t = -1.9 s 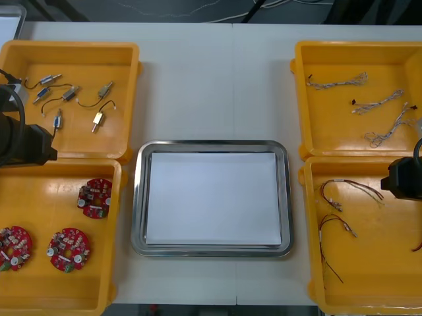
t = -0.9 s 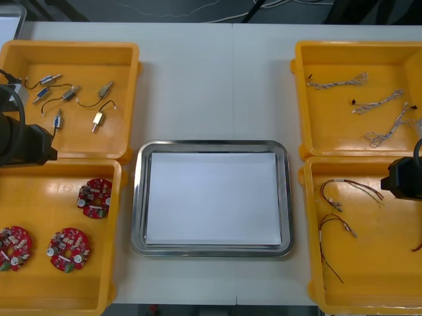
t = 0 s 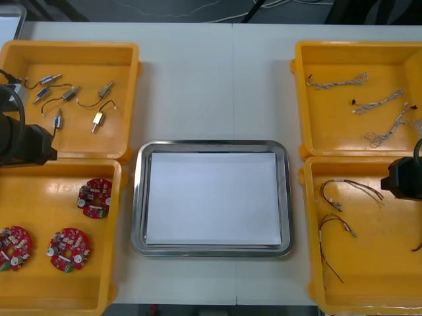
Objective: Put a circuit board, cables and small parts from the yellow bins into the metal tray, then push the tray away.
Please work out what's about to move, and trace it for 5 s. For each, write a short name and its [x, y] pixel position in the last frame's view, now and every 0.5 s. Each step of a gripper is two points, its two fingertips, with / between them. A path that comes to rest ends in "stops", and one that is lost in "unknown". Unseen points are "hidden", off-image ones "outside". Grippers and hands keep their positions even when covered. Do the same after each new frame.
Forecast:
robot's left gripper: [54, 156]/[29, 158] [54, 156]/[29, 158] [54, 156]/[29, 158] [54, 156]/[29, 158] [54, 156]/[29, 158] [54, 177]/[29, 179] [47, 173]/[21, 174] [19, 170]/outside [2, 183]/outside outside outside
robot's right gripper: [383, 186]/[409, 190] [383, 186]/[409, 190] [383, 186]/[409, 190] [383, 186]/[409, 190] [383, 186]/[409, 190] [383, 187]/[409, 190] [380, 194]/[406, 199] [364, 199]/[386, 214] [361, 200]/[379, 220] [348, 206]/[363, 226] [346, 211]/[358, 231]

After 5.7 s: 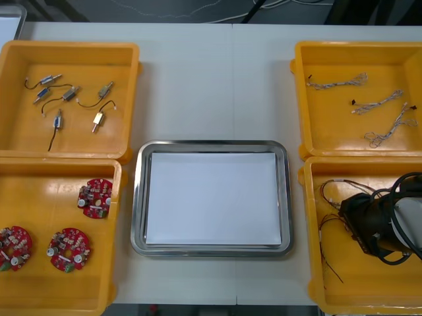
red, black and yellow cable: [332, 241] [332, 241] [333, 244] [335, 246] [336, 247] [345, 248] [367, 245] [378, 241] stops
red, black and yellow cable: [347, 192] [347, 192] [348, 192] [349, 193] [349, 193] [351, 194] [355, 195] stops
robot's left gripper: outside outside outside outside outside [0, 277]/outside [8, 275]/outside [12, 275]/outside [13, 278]/[0, 262] [17, 272]/[8, 261] [14, 267]/[11, 265]
robot's right gripper: [341, 215]/[352, 235] [341, 218]/[352, 238] [346, 224]/[357, 245] [350, 230]/[352, 234] [351, 231]/[353, 235] [366, 234]/[368, 238] [395, 228]/[398, 232] [408, 224]/[411, 227] [403, 216]/[420, 235] [403, 207]/outside [398, 209]/outside

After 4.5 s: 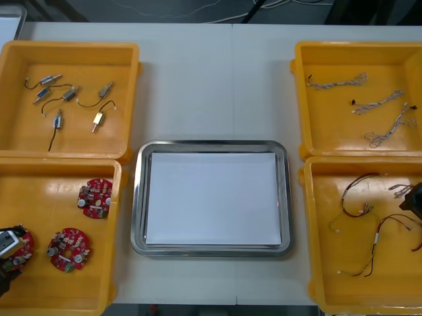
round red circuit board: [14, 249] [12, 242] [10, 236] [12, 225] [19, 213] [34, 204] [58, 192] [80, 187] [102, 187] [123, 187] [152, 192]
red, black and yellow cable: [379, 238] [379, 239] [379, 239] [378, 240] [378, 240] [377, 240] [376, 239] [379, 234] [387, 225] [394, 216] [407, 199]
red, black and yellow cable: [357, 196] [357, 196] [357, 196] [357, 196] [357, 196] [357, 196] [356, 196] [358, 195] [362, 193] [366, 192] [354, 199]
robot's left gripper: [17, 272]/[8, 261] [14, 267]/[11, 265] [14, 261]/[12, 258] [10, 246]/[8, 243] [23, 230]/[20, 228] [29, 225]/[26, 224] [60, 211]/[56, 209] [91, 205]/[87, 204] [112, 205]/[108, 204] [129, 207]/[125, 207] [158, 209]/[154, 208]
robot's right gripper: [403, 207]/outside [398, 209]/outside [377, 216]/[400, 225] [374, 224]/[396, 232] [370, 228]/[392, 236] [365, 231]/[387, 239] [372, 235]/[374, 236] [374, 236]/[374, 236] [389, 229]/[390, 229] [397, 203]/[398, 204] [414, 183]/[415, 183]

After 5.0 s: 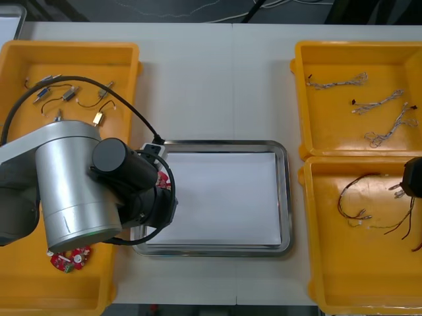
round red circuit board: [152, 192] [160, 199] hidden hidden hidden hidden hidden hidden [167, 213] stops
red, black and yellow cable: [407, 199] [407, 188] [393, 178] [383, 173] [382, 172] [381, 173] [380, 174] [368, 177] [339, 182] [304, 201] [275, 214]
robot's left gripper: [158, 209]/[154, 208] [168, 222]/[164, 220] [175, 224]/[172, 223] [175, 231]/[171, 230] [174, 230]/[171, 229] [180, 231]/[167, 227] [186, 229]/[165, 224] [182, 220]/[160, 217] [156, 186]/[133, 187] [117, 151]/[92, 154] [94, 130]/[70, 133]
robot's right gripper: [414, 183]/[415, 183] [409, 172]/[410, 172] [390, 164]/[390, 164] [373, 156]/[374, 156] [375, 161]/[375, 160] [374, 167]/[375, 167] [375, 167]/[376, 167] [367, 171]/[368, 170] [330, 175]/[330, 175] [291, 197]/[292, 197] [272, 213]/[272, 212]

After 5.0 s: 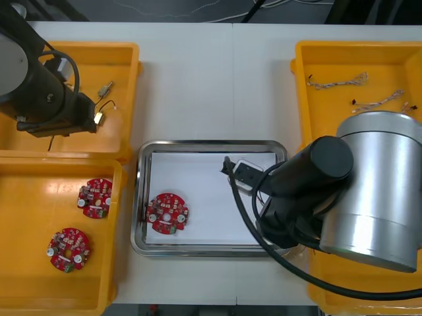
red, black and yellow cable: [275, 214] [256, 217] hidden hidden hidden hidden [236, 220] stops
small solenoid with black lead: [56, 126] [56, 126] [56, 126] [56, 126] [56, 126] [56, 126] [56, 126] [56, 126] [58, 126] [66, 127] [67, 129]
robot's left gripper: [94, 130]/[70, 133] [77, 107]/[54, 106] [62, 99]/[40, 100] [56, 114]/[34, 116] [52, 120]/[31, 123] [64, 113]/[44, 115] [70, 116]/[50, 116] [73, 121]/[56, 120] [74, 121]/[58, 121] [73, 121]/[67, 120] [74, 124]/[69, 124]
robot's right gripper: [272, 213]/[272, 212] [246, 214]/[246, 214] [231, 218]/[232, 217] [230, 228]/[230, 228] [227, 233]/[229, 215] [233, 229]/[236, 206] [241, 194]/[250, 172] [265, 155]/[283, 141] [311, 114]/[335, 112] [357, 96]/[383, 101] [390, 87]/[416, 96]

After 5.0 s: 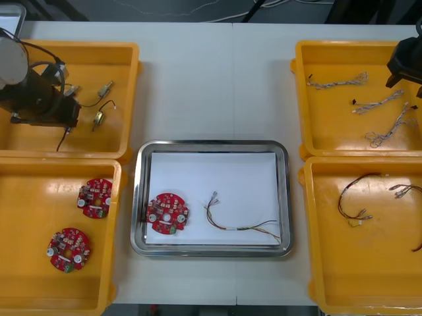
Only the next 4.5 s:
small solenoid with black lead: [67, 129] [53, 127] [68, 133] [83, 140] [107, 149] [130, 162] [153, 173] [159, 176] [165, 178] [165, 180]
twisted white cable: [393, 127] [393, 127] [393, 127] [393, 127] [393, 127] [392, 127] [390, 126] [380, 121] [371, 117] [360, 118]
robot's left gripper: [74, 124]/[69, 124] [63, 120]/[57, 120] [68, 119]/[62, 118] [89, 128]/[82, 127] [114, 141]/[107, 142] [141, 154]/[134, 153] [162, 166]/[155, 165] [173, 168]/[167, 168] [170, 171]/[164, 170] [169, 174]/[162, 174]
robot's right gripper: [390, 87]/[416, 96] [403, 85]/outside [398, 102]/[419, 113] [383, 118]/[402, 131] [372, 132]/[389, 145] [373, 139]/[380, 144] [377, 132]/[377, 132] [378, 125]/[378, 125] [356, 127]/[357, 127] [345, 122]/[357, 128]

